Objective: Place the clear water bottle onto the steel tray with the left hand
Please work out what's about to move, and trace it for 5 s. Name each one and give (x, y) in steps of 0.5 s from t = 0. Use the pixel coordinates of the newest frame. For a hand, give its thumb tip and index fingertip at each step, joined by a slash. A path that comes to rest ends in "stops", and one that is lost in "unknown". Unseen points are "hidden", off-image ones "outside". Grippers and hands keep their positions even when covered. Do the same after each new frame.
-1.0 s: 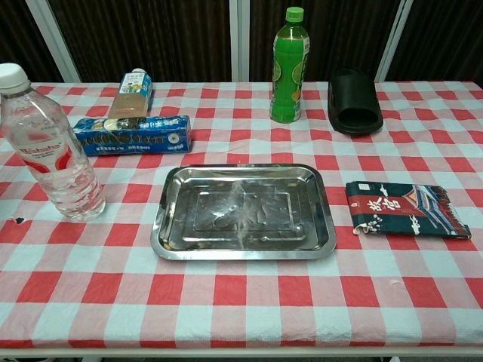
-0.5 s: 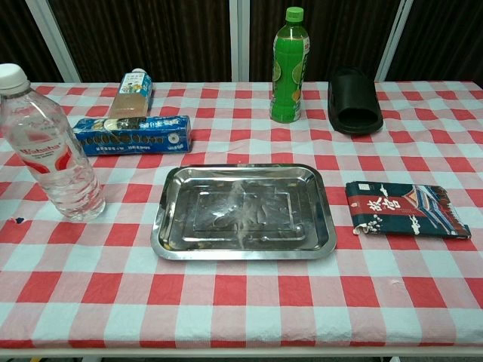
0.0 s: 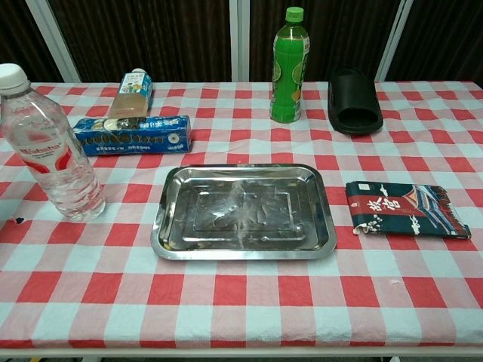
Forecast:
clear water bottle: (50, 147) (54, 147) (52, 148) (56, 123) (57, 70) (54, 74) (78, 62) (110, 53) (115, 63) (155, 92) (185, 126)
left robot hand: outside (72, 167)/(72, 80) (63, 167)/(68, 100) (69, 113)/(65, 81) (72, 52)/(67, 19) (72, 58)/(69, 25) (94, 41)/(90, 9) (126, 30)/(119, 0) (131, 41)/(123, 9) (173, 77)/(161, 41) (206, 121)/(193, 82)

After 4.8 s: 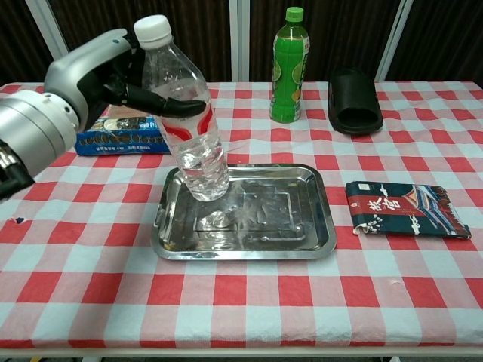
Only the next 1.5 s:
clear water bottle: (183, 112) (188, 148) (203, 156) (215, 159)
left robot hand: (205, 106)/(190, 69) (208, 143)/(198, 101) (218, 158)/(214, 92) (226, 118)/(216, 22)

